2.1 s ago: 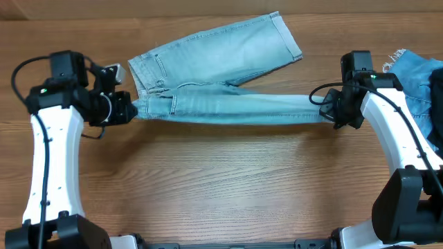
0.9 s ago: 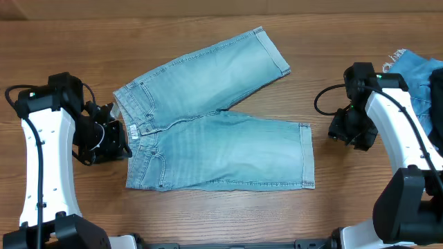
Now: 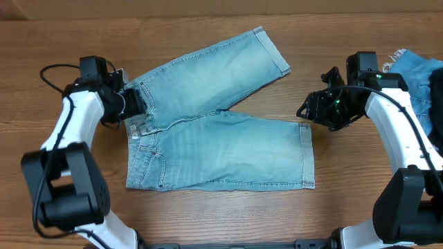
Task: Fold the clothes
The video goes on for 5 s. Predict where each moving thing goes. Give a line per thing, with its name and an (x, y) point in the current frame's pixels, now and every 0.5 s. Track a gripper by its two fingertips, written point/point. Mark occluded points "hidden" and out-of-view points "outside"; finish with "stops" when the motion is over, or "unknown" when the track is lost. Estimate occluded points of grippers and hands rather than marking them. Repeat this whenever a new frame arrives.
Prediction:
light blue denim shorts: (211, 119) (208, 113) (205, 112) (205, 112) (205, 112) (205, 112) (205, 112) (207, 111) (211, 108) (213, 107) (215, 106)
robot's left gripper: (129, 111)/(146, 105) (133, 81)/(147, 77) (115, 76)/(139, 68) (95, 88)/(118, 80) (119, 145)/(141, 134) (119, 148)/(140, 137) (118, 147)/(140, 137) (118, 148)/(140, 138) (122, 149)/(145, 140) (133, 156)/(155, 149) (147, 172)/(167, 166)
robot's right gripper: (298, 115)/(313, 120) (297, 113)/(313, 117) (298, 107)/(317, 114) (303, 111)/(325, 119) (305, 135)/(332, 147) (284, 169)/(303, 181) (274, 179)/(286, 187) (288, 179)/(288, 179) (309, 169)/(310, 170) (319, 141)/(320, 141) (320, 142)/(321, 142)

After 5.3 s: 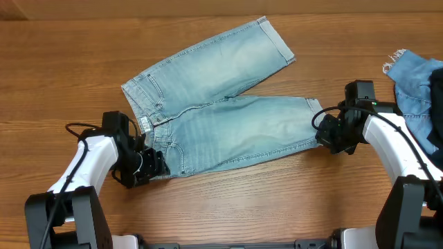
light blue denim shorts: (217, 106) (217, 106) (217, 106) (217, 106) (217, 106) (217, 106) (218, 106) (218, 113) (217, 116) (213, 111) (213, 112)
robot's left gripper: (149, 182)/(169, 173) (150, 191)/(168, 176) (146, 179)/(163, 165) (154, 183)/(167, 167) (154, 182)/(163, 169) (158, 174)/(159, 172) (148, 157)/(150, 155) (148, 173)/(150, 172) (140, 174)/(141, 173) (130, 152)/(131, 151) (130, 152)/(131, 151)
robot's right gripper: (320, 142)/(321, 142) (320, 142)/(321, 142) (320, 142)/(321, 142) (321, 142)/(322, 142) (321, 142)/(322, 142) (321, 142)/(322, 142) (322, 148)/(323, 148) (333, 156)/(334, 157) (334, 168)/(335, 168) (324, 117)/(324, 117) (322, 129)/(323, 130)

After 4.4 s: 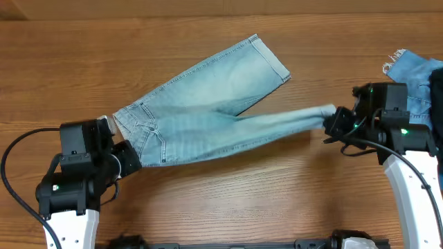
light blue denim shorts: (213, 111) (213, 112) (213, 114) (213, 119) (214, 125) stops
robot's right gripper: (327, 122)/(327, 123) (319, 126)/(320, 127) (329, 141)/(329, 142) (323, 140)/(344, 151) (300, 178)/(319, 191) (288, 195)/(303, 211) (285, 189)/(297, 206) (296, 182)/(310, 197) (291, 190)/(304, 206) (294, 192)/(301, 201) (300, 192)/(300, 193)

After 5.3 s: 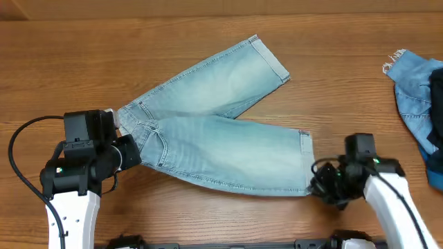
light blue denim shorts: (217, 127) (215, 119) (211, 110) (208, 101) (205, 92) (204, 91) (204, 92) (204, 92) (202, 92) (199, 91) (198, 91)
robot's left gripper: (131, 151)/(132, 150) (131, 149)/(132, 148) (127, 136)/(128, 136) (126, 123)/(127, 123) (122, 112)/(122, 112) (118, 108)/(125, 105) (104, 115)/(128, 102) (96, 86)/(123, 77) (171, 96)/(191, 103) (180, 99)/(197, 105) (154, 76)/(174, 79)
robot's right gripper: (310, 190)/(310, 191) (320, 154)/(321, 155) (310, 102)/(310, 103) (289, 71)/(290, 71) (279, 47)/(279, 47) (269, 41)/(272, 42) (272, 48)/(296, 58) (279, 60)/(300, 68) (278, 63)/(278, 63) (266, 72)/(266, 72) (263, 81)/(263, 81)

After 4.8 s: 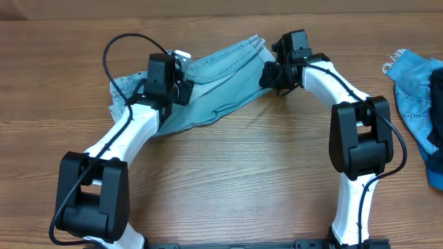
light blue denim shorts: (198, 91) (198, 91) (198, 91) (204, 96) (212, 104) (217, 107) (217, 107) (217, 107) (219, 108) (222, 111) (225, 114)
robot's left gripper: (168, 77)/(188, 83) (165, 87)/(183, 90) (170, 104)/(190, 107) (167, 64)/(191, 67) (148, 82)/(176, 85) (145, 88)/(174, 91) (140, 100)/(170, 103) (153, 111)/(178, 113) (160, 123)/(181, 125) (150, 130)/(171, 131) (142, 131)/(164, 130)
robot's right gripper: (263, 80)/(263, 80) (262, 76)/(262, 76) (261, 71)/(261, 71) (271, 95)/(271, 95) (285, 125)/(285, 125) (293, 106)/(293, 106) (299, 118)/(304, 118) (286, 107)/(289, 108) (284, 118)/(287, 119) (302, 129)/(304, 130) (315, 106)/(324, 110)

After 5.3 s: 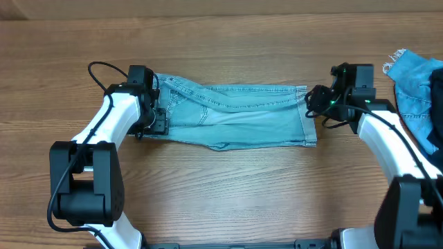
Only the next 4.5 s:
robot's left gripper: (142, 130)/(163, 130) (142, 130)/(163, 130) (142, 130)/(164, 130) (142, 130)/(164, 130) (142, 130)/(164, 130) (141, 118)/(164, 118) (149, 93)/(169, 93) (155, 99)/(173, 99) stops
robot's right gripper: (305, 98)/(317, 103) (293, 96)/(302, 102) (297, 79)/(309, 89) (282, 103)/(282, 103) (274, 95)/(274, 95) (280, 88)/(281, 89) (280, 103)/(280, 103) (282, 108)/(282, 108) (280, 95)/(280, 95) (310, 73)/(310, 73)

